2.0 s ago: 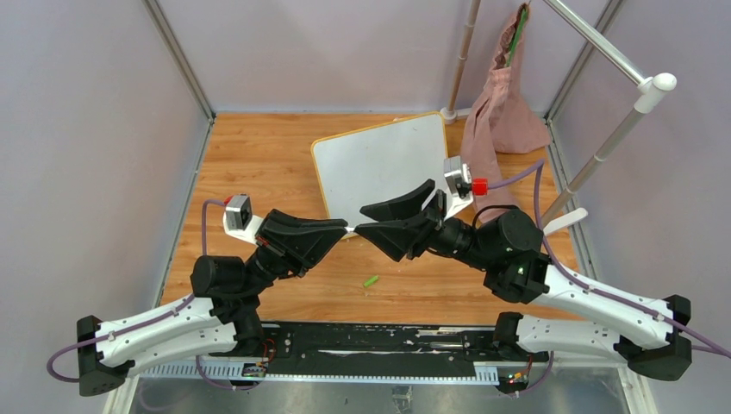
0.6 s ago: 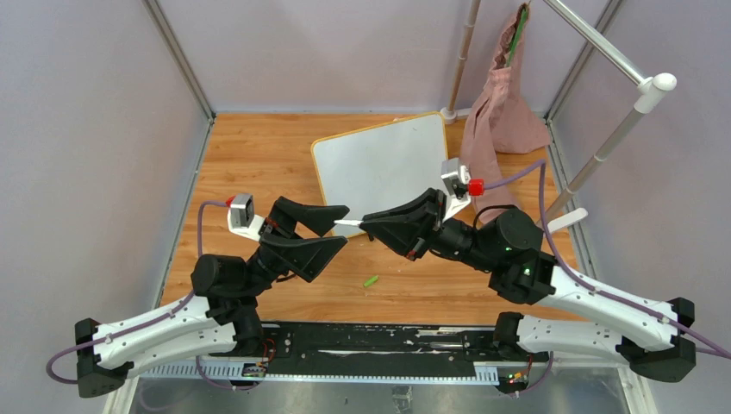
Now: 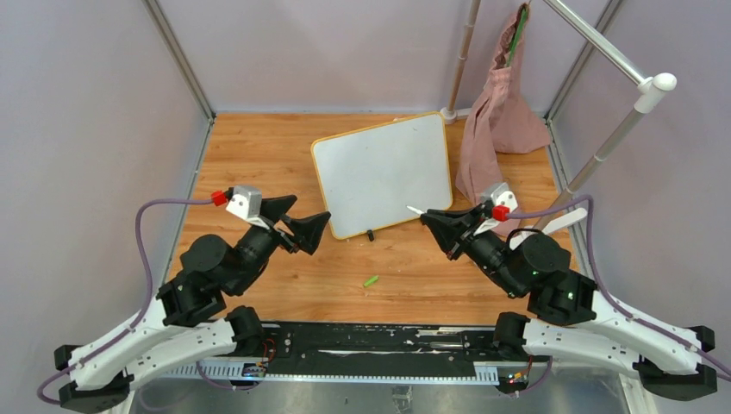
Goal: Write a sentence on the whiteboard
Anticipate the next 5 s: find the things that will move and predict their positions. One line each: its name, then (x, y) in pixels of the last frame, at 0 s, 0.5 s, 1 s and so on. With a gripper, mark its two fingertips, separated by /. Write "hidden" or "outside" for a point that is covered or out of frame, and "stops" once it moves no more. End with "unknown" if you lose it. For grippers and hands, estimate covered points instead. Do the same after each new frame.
white marker pen: (424, 214) (423, 215) (416, 213) (410, 211) (403, 209) (400, 210) (395, 209) (386, 208) (371, 207) (367, 198) (367, 196)
robot's left gripper: (297, 196)/(329, 210) (285, 192)/(314, 193) (274, 178)/(300, 174) (277, 170)/(303, 166) (291, 195)/(313, 191) (285, 187)/(307, 181) (292, 184)/(313, 178) (301, 184)/(320, 182) (308, 185)/(324, 182) (323, 183)/(330, 179) (322, 175)/(333, 172)
robot's right gripper: (422, 213)/(424, 211) (418, 214)/(421, 212) (413, 202)/(415, 201) (407, 203)/(409, 202) (399, 206)/(401, 205) (397, 208)/(399, 206) (390, 207)/(392, 205) (382, 204)/(384, 202) (366, 204)/(368, 202) (362, 195)/(364, 193) (366, 189)/(368, 188)

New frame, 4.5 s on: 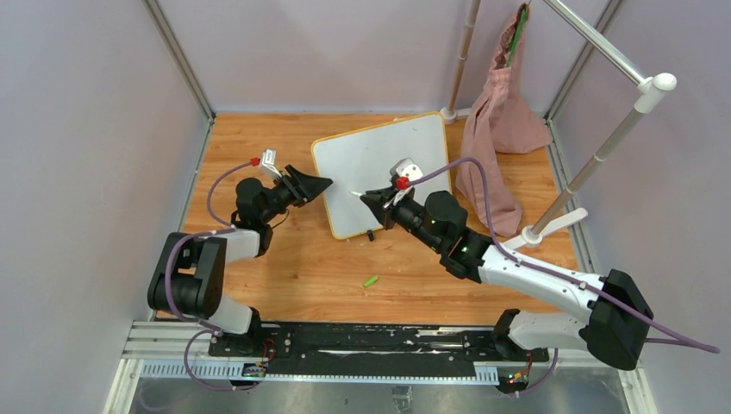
white marker pen: (367, 198) (367, 196) (367, 193) (363, 189) (358, 184) (354, 178) (352, 171) (349, 168) (346, 167) (342, 173) (350, 182)
robot's right gripper: (362, 194)/(364, 193) (366, 189)/(368, 188) (368, 188)/(370, 186) (355, 185)/(357, 184) (351, 180)/(353, 179) (350, 169)/(352, 167) (348, 164)/(350, 163) (345, 159)/(347, 158) (341, 161)/(344, 160) (337, 168)/(339, 167) (343, 178)/(345, 176)

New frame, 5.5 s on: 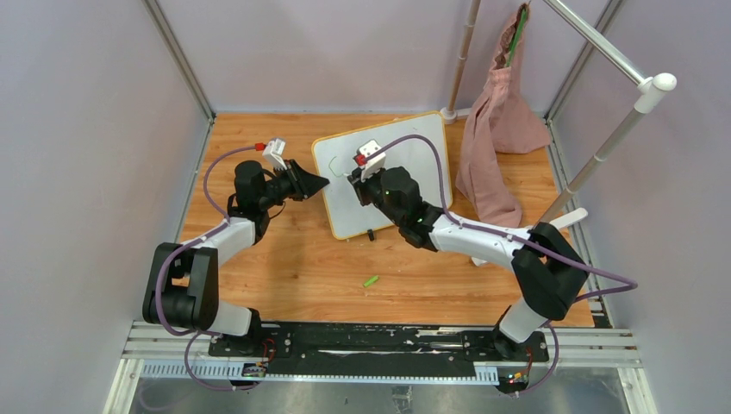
white marker pen: (355, 180) (355, 180) (353, 179) (351, 178) (356, 173) (361, 172) (364, 171) stops
robot's right gripper: (350, 175)/(352, 174) (351, 173)/(353, 172) (347, 174)/(349, 173) (345, 173)/(347, 172) (352, 168)/(354, 166) (357, 166)/(359, 165) (357, 173)/(359, 172) (366, 171)/(368, 170) stops

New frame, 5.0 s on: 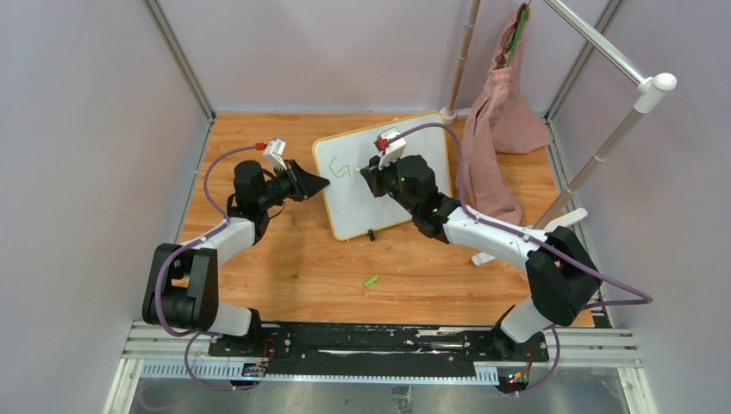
white marker pen: (367, 173) (372, 170) (370, 170) (368, 169) (368, 170) (376, 167) stops
robot's right gripper: (363, 169)/(365, 168) (369, 166)/(371, 165) (367, 164)/(370, 164) (364, 165)/(366, 163) (365, 166)/(367, 164) (372, 162)/(374, 161) (373, 162)/(376, 161) (373, 164)/(375, 163) (374, 168)/(376, 167) (379, 166)/(381, 165) (377, 160)/(379, 159)

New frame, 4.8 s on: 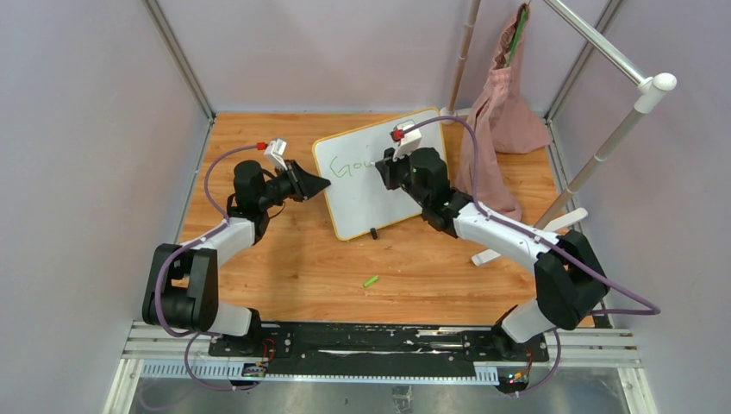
white marker pen: (383, 167) (378, 166) (380, 163) (392, 155) (393, 150) (392, 148) (394, 159) (394, 159) (393, 157) (391, 161) (391, 164)
robot's right gripper: (378, 162)/(380, 161) (374, 159)/(376, 158) (371, 164)/(373, 163) (390, 150)/(392, 150) (390, 145)/(392, 144) (388, 143)/(390, 142) (390, 153)/(392, 153) (392, 159)/(394, 158) (387, 152)/(389, 151) (385, 159)/(387, 158) (388, 161)/(390, 160)

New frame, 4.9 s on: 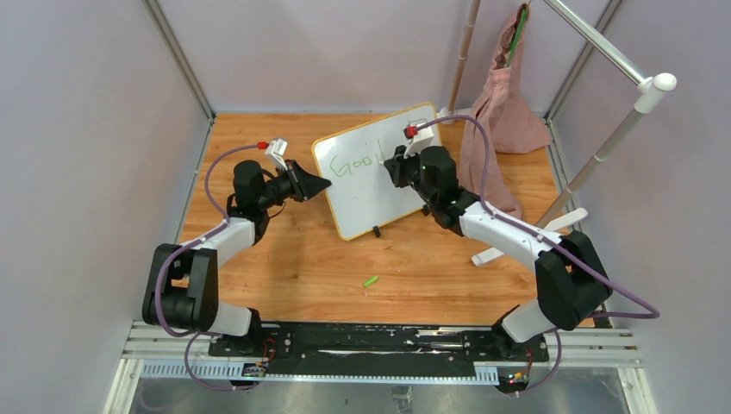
white marker pen: (391, 165) (394, 162) (394, 161) (390, 160) (390, 159) (391, 158) (393, 157) (401, 163) (413, 173) (414, 172) (411, 163)
robot's right gripper: (387, 161)/(389, 161) (392, 159)/(395, 159) (389, 157)/(391, 156) (385, 156)/(388, 155) (387, 155)/(389, 155) (388, 154)/(390, 154) (390, 153)/(392, 152) (396, 149)/(398, 148) (410, 170)/(412, 169) (408, 173)/(410, 172) (408, 158)/(410, 157)

